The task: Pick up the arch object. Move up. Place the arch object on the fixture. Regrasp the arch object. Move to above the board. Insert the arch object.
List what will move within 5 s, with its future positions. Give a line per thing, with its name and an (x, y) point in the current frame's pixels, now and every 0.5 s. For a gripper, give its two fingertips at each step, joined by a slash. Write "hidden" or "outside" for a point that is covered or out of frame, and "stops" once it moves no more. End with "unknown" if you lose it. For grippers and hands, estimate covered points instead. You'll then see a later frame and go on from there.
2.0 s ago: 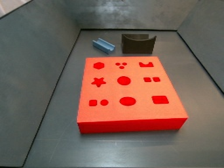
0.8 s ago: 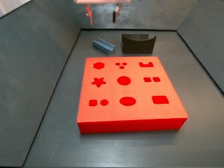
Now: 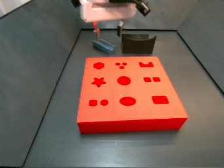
blue arch block: (104, 46) (104, 46) (104, 46) (104, 46) (104, 46) (104, 46) (103, 46) (101, 46) (102, 45) (102, 42) (102, 35)
gripper: (118, 37)/(100, 40) (116, 46)/(99, 49) (116, 48)/(98, 51) (113, 49)/(96, 53) (112, 48)/(95, 52) (111, 49)/(94, 53) (111, 47)/(93, 52) (108, 49)/(100, 51) (109, 48)/(101, 50) (108, 46)/(100, 48) (109, 36)/(100, 38)

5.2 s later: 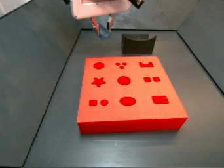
blue arch block: (102, 31) (101, 17) (102, 5) (113, 0) hidden hidden (141, 2) (141, 5) (140, 11) (140, 19) (139, 27)
gripper: (109, 33)/(100, 35) (109, 21)/(100, 23) (109, 7)/(99, 9) outside/(110, 1) outside outside (150, 4)/(139, 5) (148, 5)/(137, 5) (148, 5)/(137, 5) (146, 24)/(136, 24) (145, 38)/(136, 38)

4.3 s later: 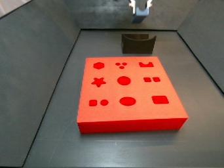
blue arch block: (140, 15) (140, 24) (139, 32) (139, 37) stops
gripper: (147, 15)/(136, 15) (145, 34)/(136, 34) (145, 38)/(136, 38) (152, 33)/(131, 33) (156, 15)/(133, 15) (160, 3)/(135, 1) (161, 2)/outside (159, 2)/outside outside outside outside

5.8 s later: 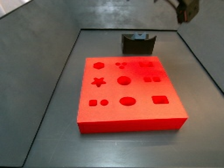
blue arch block: (139, 37) (139, 37) (139, 37) (139, 37) (140, 35) (147, 17) (152, 1) (153, 0) hidden hidden hidden
gripper: (153, 1)/outside (149, 19)/(128, 18) (148, 32)/(127, 33) (148, 38)/(128, 38) (144, 35)/(135, 35) (151, 18)/(141, 18) outside outside outside outside outside

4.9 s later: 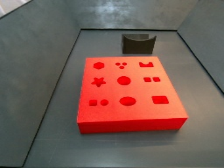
blue arch block: hidden hidden (129, 8) (137, 27) (144, 36) (152, 34) (158, 30) (161, 25) (161, 35) (161, 40) (157, 44)
gripper: outside outside outside (147, 24)/(132, 22) (155, 33)/(141, 31) (154, 37)/(141, 37) (165, 27)/(151, 27) (168, 19)/(154, 20) (169, 32)/(156, 33) (167, 36)/(154, 37) (163, 42)/(150, 43)

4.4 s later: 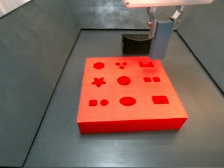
blue arch block: (161, 40) (158, 44) (154, 48) (152, 49) (151, 49) (152, 49) (151, 49) (148, 49) (144, 54) (142, 59) (142, 60)
gripper: (168, 35)/(155, 36) (164, 41)/(151, 42) (160, 44)/(148, 45) (159, 45)/(146, 46) (158, 44)/(145, 45) (158, 45)/(146, 45) (157, 45)/(144, 45) (155, 46)/(143, 46) (150, 52)/(138, 53) (148, 56)/(137, 57) (148, 57)/(137, 58)

